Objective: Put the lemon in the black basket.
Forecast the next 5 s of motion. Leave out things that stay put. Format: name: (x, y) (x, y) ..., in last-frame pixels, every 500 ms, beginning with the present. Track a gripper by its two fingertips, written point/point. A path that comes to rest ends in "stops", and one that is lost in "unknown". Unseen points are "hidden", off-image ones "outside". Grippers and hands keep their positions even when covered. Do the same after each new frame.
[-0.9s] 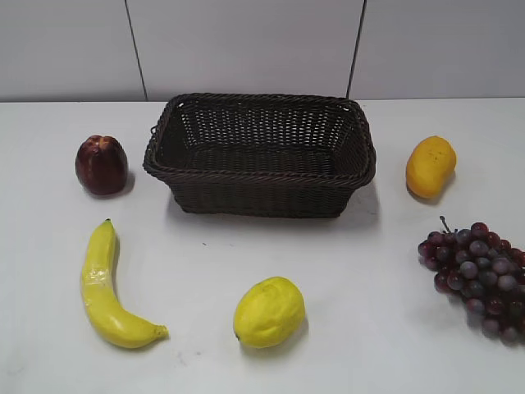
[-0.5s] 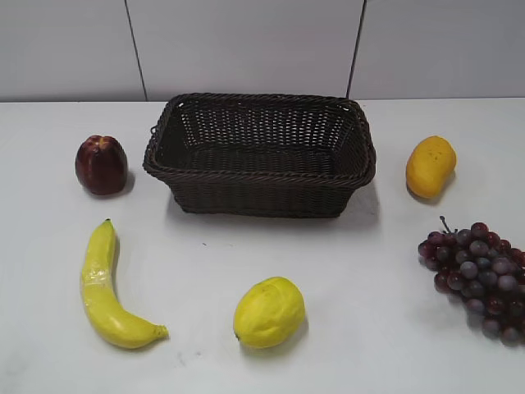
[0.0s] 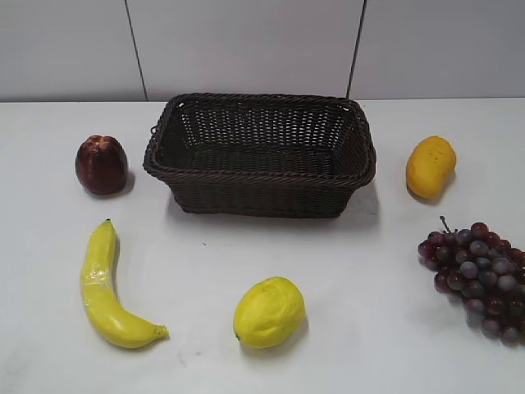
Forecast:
yellow lemon: (269, 313) (269, 313) (269, 313) (269, 313) (269, 313) (269, 313) (269, 313) (269, 313) (269, 313) (272, 318) (290, 276)
robot's left gripper: outside outside outside outside outside outside/(36, 257) (170, 208)/(215, 237) (267, 249)/(310, 290) (284, 287)/(324, 330) (282, 308)/(320, 351) (292, 295)/(329, 335)

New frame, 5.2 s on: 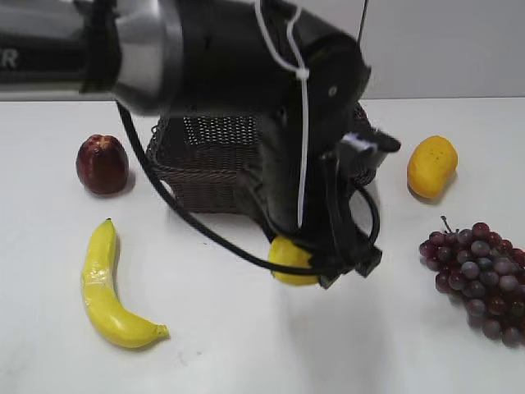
yellow lemon: (299, 253) (297, 120) (270, 95) (264, 129) (260, 155) stops
robot's left gripper: (307, 256)/(347, 295) (313, 104)/(355, 128) (278, 79)/(313, 97) (263, 145)/(295, 165) (246, 111)/(284, 134) (111, 66)/(154, 83) (48, 80)/(93, 84) outside/(20, 172) outside outside outside

